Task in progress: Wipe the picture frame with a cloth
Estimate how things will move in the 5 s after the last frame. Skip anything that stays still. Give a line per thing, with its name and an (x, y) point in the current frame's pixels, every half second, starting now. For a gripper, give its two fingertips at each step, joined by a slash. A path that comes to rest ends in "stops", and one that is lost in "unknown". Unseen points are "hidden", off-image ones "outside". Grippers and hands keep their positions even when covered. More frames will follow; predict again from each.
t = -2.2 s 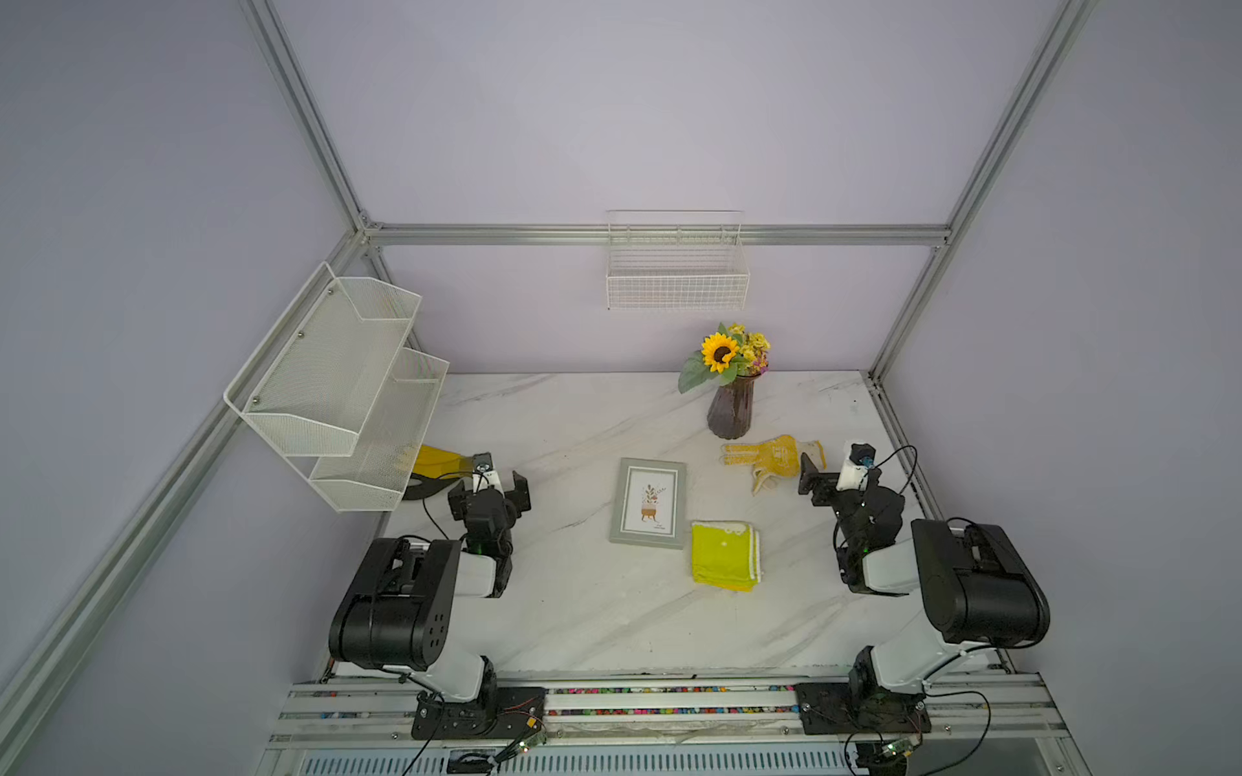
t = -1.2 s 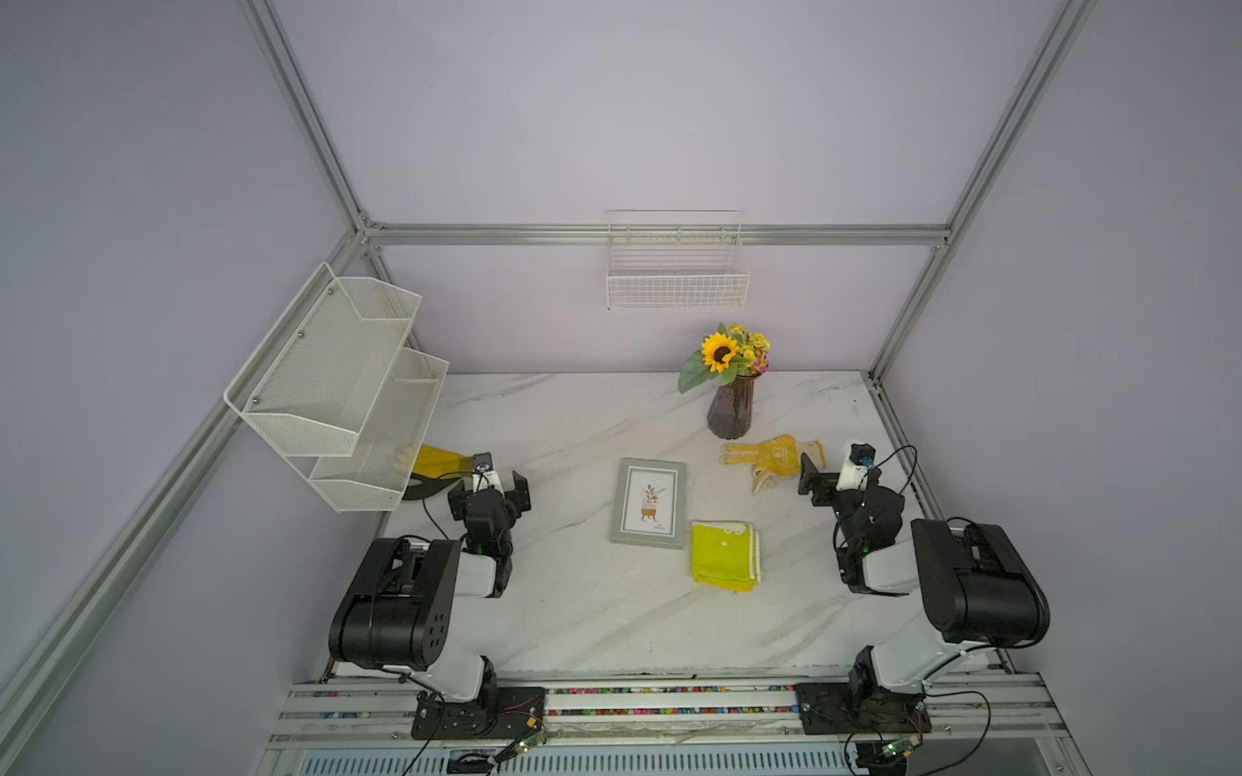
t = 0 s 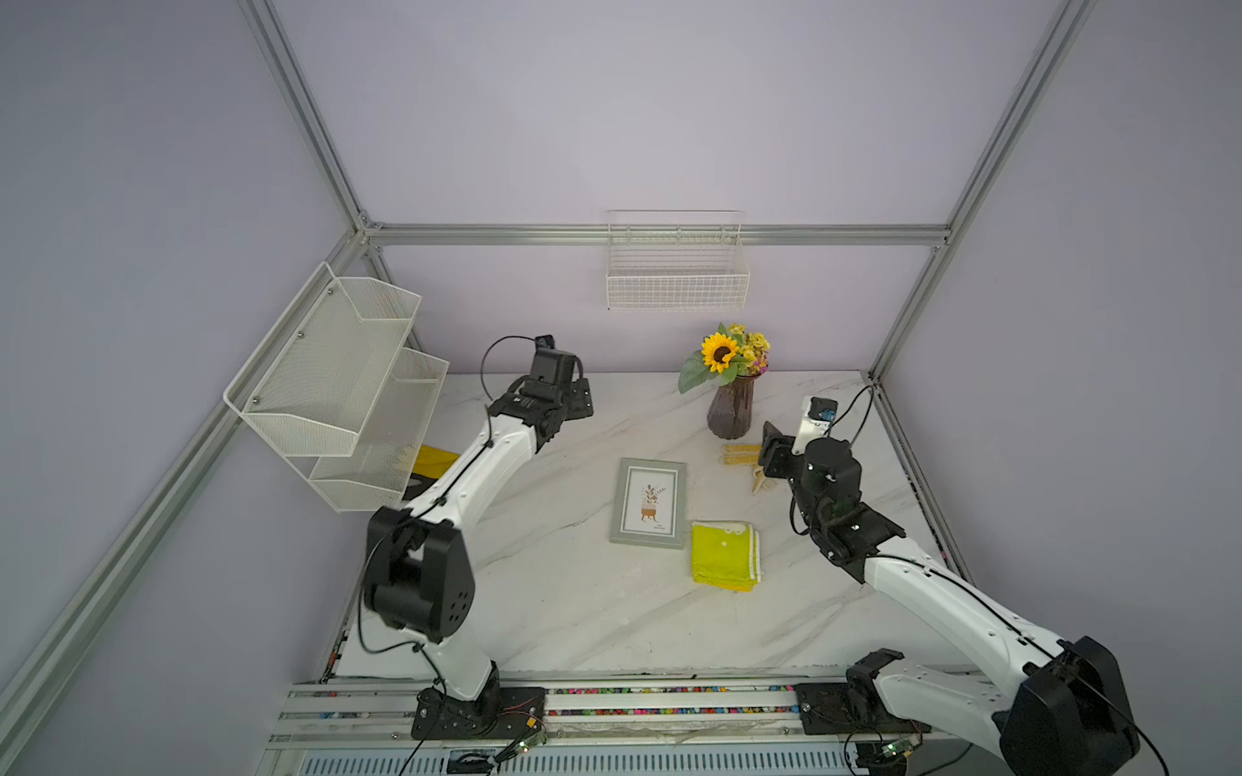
yellow cloth: (726, 555) (726, 555) (726, 555) (726, 555) (726, 555) (726, 555) (725, 554) (724, 553) (690, 488) (649, 452) (647, 461)
robot's left gripper: (545, 401)/(582, 391) (580, 472)/(613, 469) (600, 494)/(634, 492) (599, 507)/(631, 506) (608, 513)/(631, 512) (616, 518)/(626, 518) (613, 522)/(623, 522) (612, 527)/(623, 526) (612, 531)/(623, 530) stops
robot's right gripper: (766, 423)/(800, 427) (716, 476)/(749, 473) (701, 501)/(735, 498) (694, 505)/(726, 503) (688, 525)/(722, 522) (680, 559)/(715, 554) (689, 560)/(718, 557) (706, 555)/(709, 555) (682, 463)/(685, 463) (630, 451)/(633, 451) (615, 475)/(618, 475)

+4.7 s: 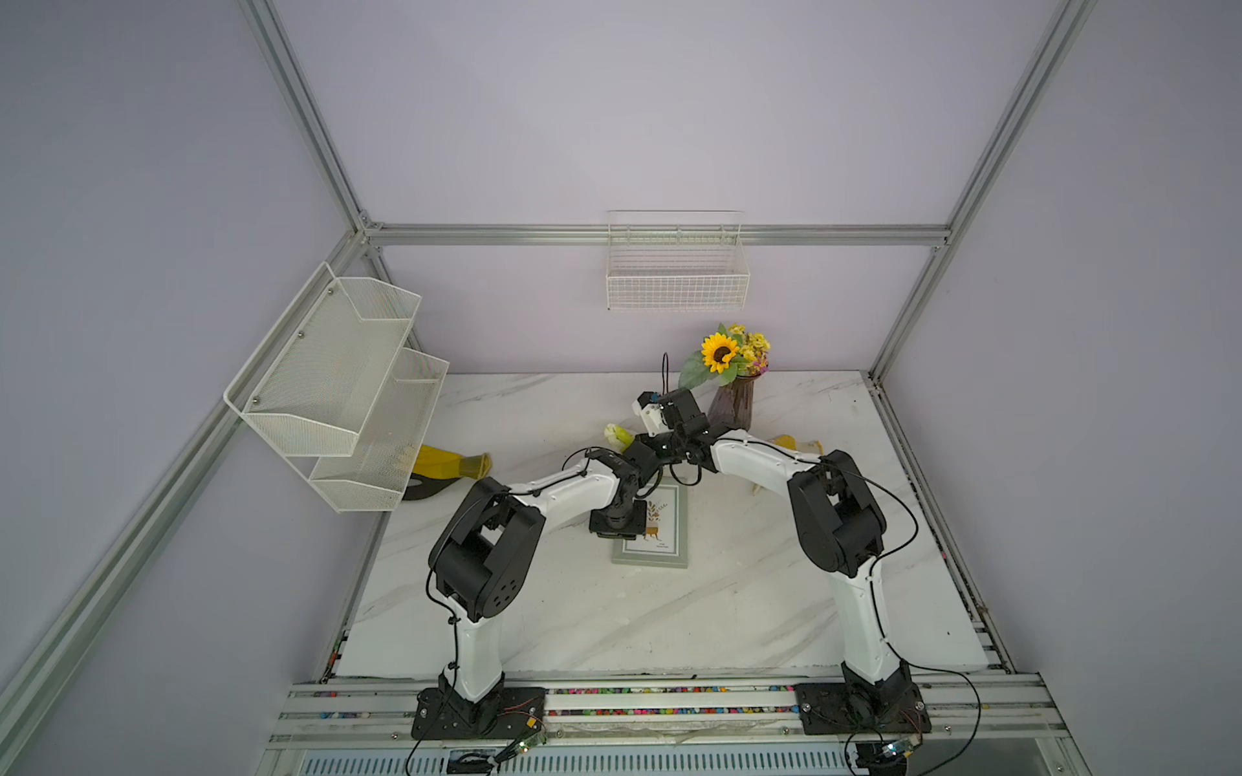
yellow cloth: (635, 450) (655, 469) (676, 487) (684, 502) (673, 512) (662, 510) (656, 494) (659, 499) (659, 506) stops
robot's left gripper: (618, 538)/(628, 538) (619, 539)/(629, 538) (619, 539)/(629, 538) (619, 540)/(630, 538) (620, 541)/(630, 539) (617, 547)/(628, 545) (616, 547)/(626, 545) (617, 550)/(628, 548) (621, 560)/(631, 559) (624, 562)/(634, 560) (608, 563)/(618, 561)
robot's right gripper: (623, 456)/(625, 455) (626, 476)/(628, 476) (671, 481)/(673, 481) (676, 543)/(679, 543) (671, 534)/(674, 534) (628, 497)/(630, 497) (613, 497)/(615, 497) (648, 497)/(650, 497) (624, 510)/(626, 511) (649, 509)/(652, 509) (644, 513)/(647, 514)

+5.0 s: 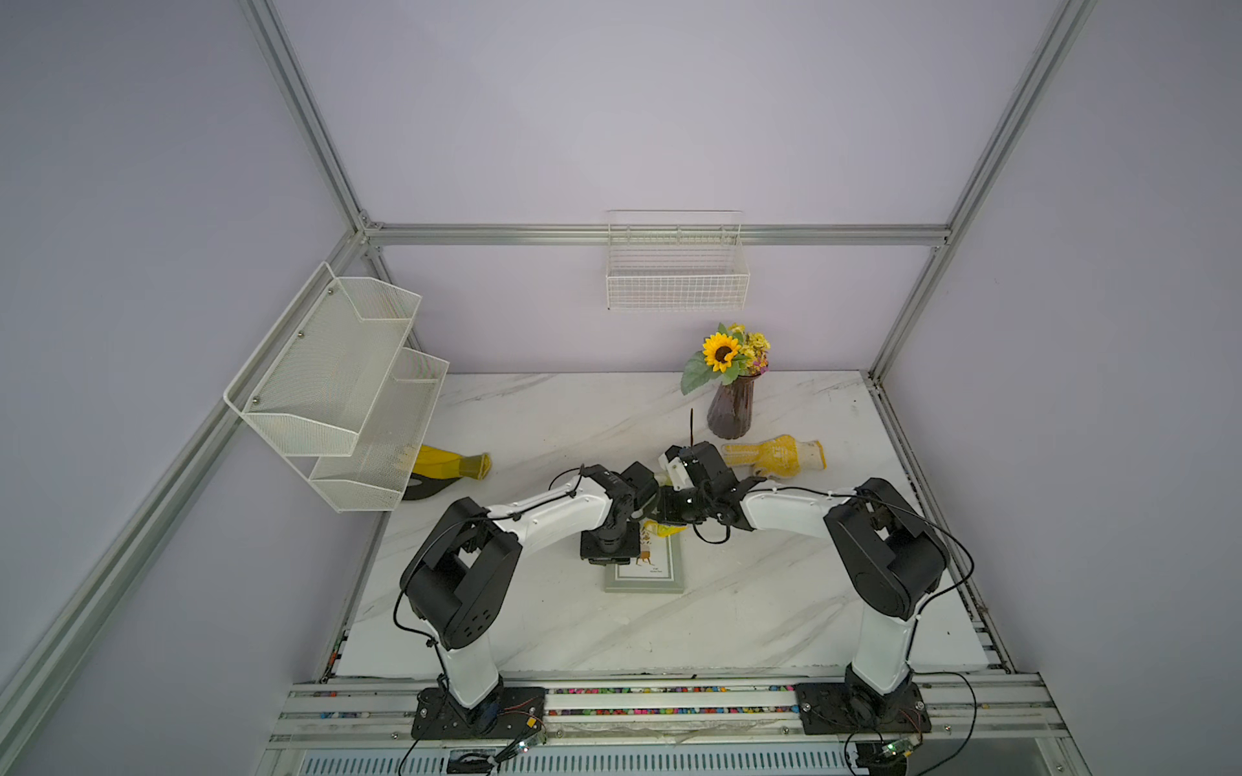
yellow cloth: (664, 512) (656, 561) (666, 548) (677, 535) (687, 522) (665, 562) (643, 601) (668, 605) (683, 588) (682, 562) (679, 535)
robot's left gripper: (608, 563)/(618, 561) (608, 568)/(619, 566) (608, 568)/(619, 566) (608, 568)/(619, 566) (608, 568)/(619, 566) (609, 568)/(619, 566) (609, 569)/(619, 566) (609, 569)/(619, 567) (604, 557)/(632, 554) (602, 519)/(651, 506) (635, 537)/(676, 516)
robot's right gripper: (644, 513)/(647, 514) (632, 568)/(634, 568) (632, 570)/(635, 571) (683, 533)/(686, 533) (676, 524)/(679, 525) (662, 582)/(664, 583) (630, 608)/(633, 608) (657, 611)/(660, 611) (669, 589)/(672, 590) (676, 564)/(679, 564) (668, 537)/(671, 536)

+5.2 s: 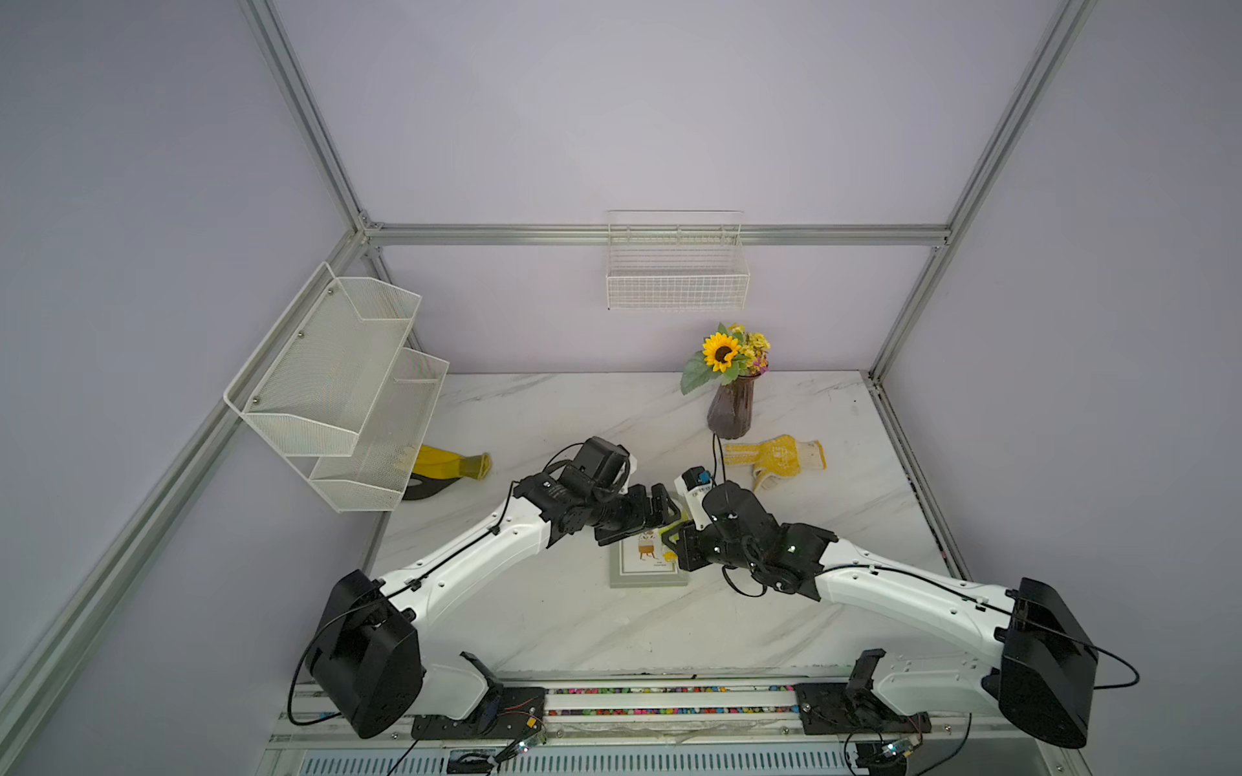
yellow cloth: (677, 535) (671, 533) (656, 541) (604, 536) (575, 534) (580, 535) (619, 485) (654, 479) (627, 497) (576, 512) (600, 514)
robot's left gripper: (637, 532)/(679, 511) (657, 522)/(669, 515) (646, 518)/(648, 517) (592, 501)/(594, 501) (569, 513)/(571, 513) (577, 510)/(579, 510) (613, 459)/(615, 459) (660, 460)/(662, 460) (619, 487)/(620, 486) (574, 505)/(575, 505) (599, 512)/(601, 512)

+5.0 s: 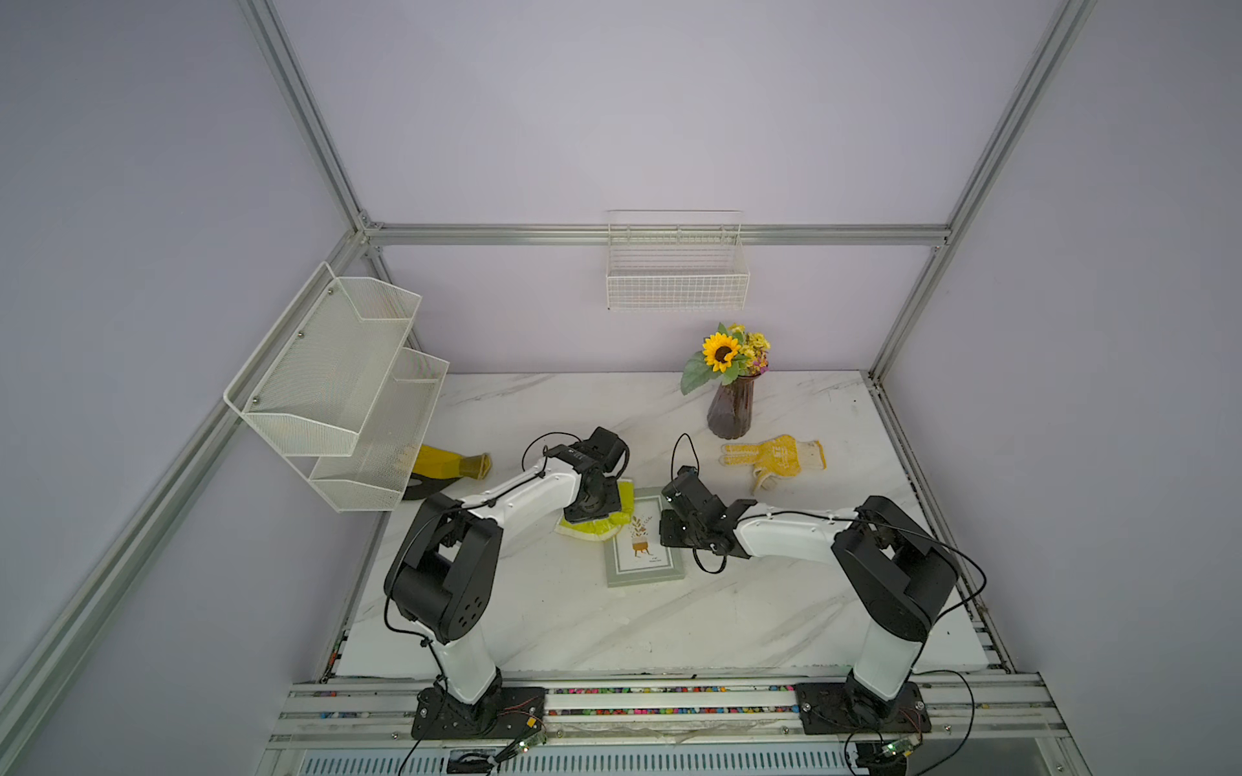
yellow cloth: (600, 514) (613, 540) (626, 565) (623, 540) (631, 523) (628, 524) (633, 516) (620, 517) (604, 525) (605, 531) (603, 544)
robot's left gripper: (599, 512)/(601, 512) (605, 576)/(607, 576) (640, 558)/(641, 558) (613, 496)/(615, 496) (652, 506)/(654, 505) (630, 506)/(631, 506) (653, 498)/(655, 497) (627, 504)/(629, 504) (616, 492)/(617, 491) (619, 549)/(621, 548) (612, 521)/(614, 520)

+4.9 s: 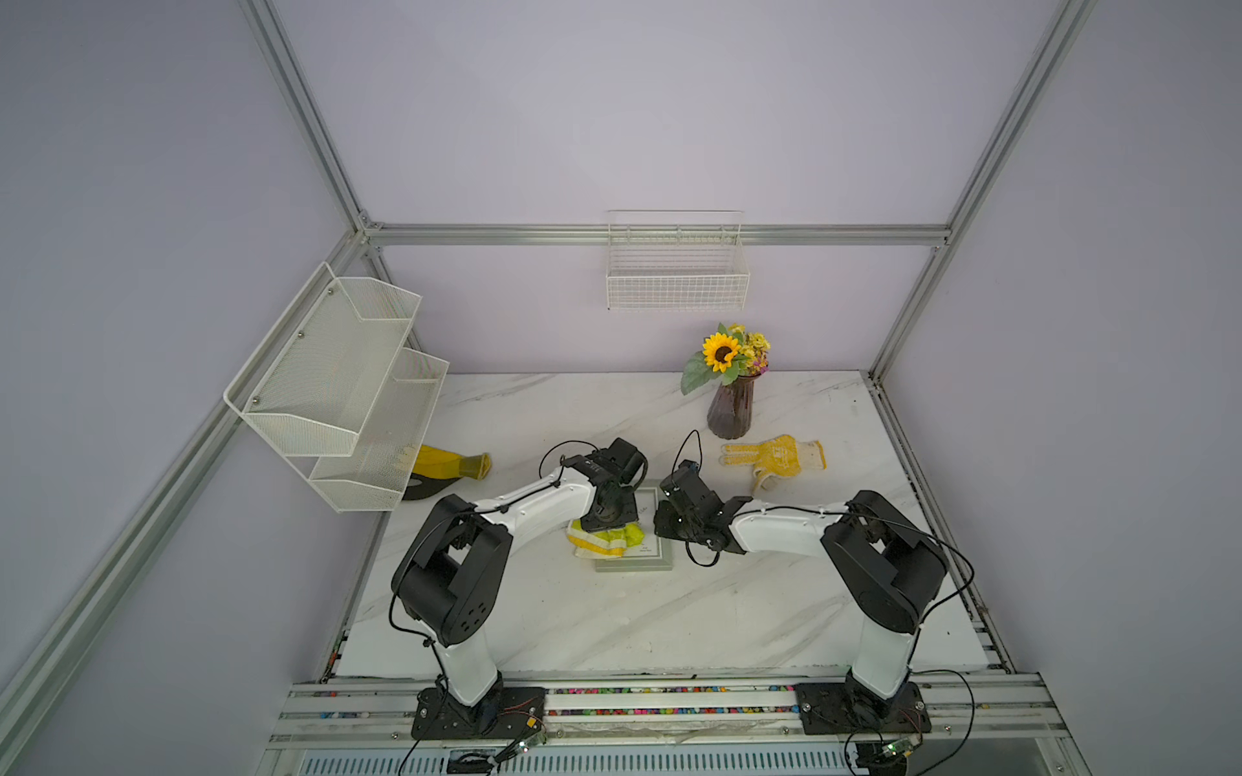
yellow cloth: (605, 535) (594, 580) (641, 553) (640, 553) (628, 556) (642, 564) (657, 579) (651, 578) (590, 547) (538, 524) (524, 533)
robot's left gripper: (615, 519)/(617, 519) (600, 566)/(602, 565) (658, 536)/(659, 535) (636, 539)/(638, 539) (647, 537)/(648, 537) (623, 544)/(624, 543) (655, 577)/(657, 577) (629, 578)/(630, 577) (562, 573)/(564, 572) (523, 479)/(525, 478) (512, 491)/(514, 491)

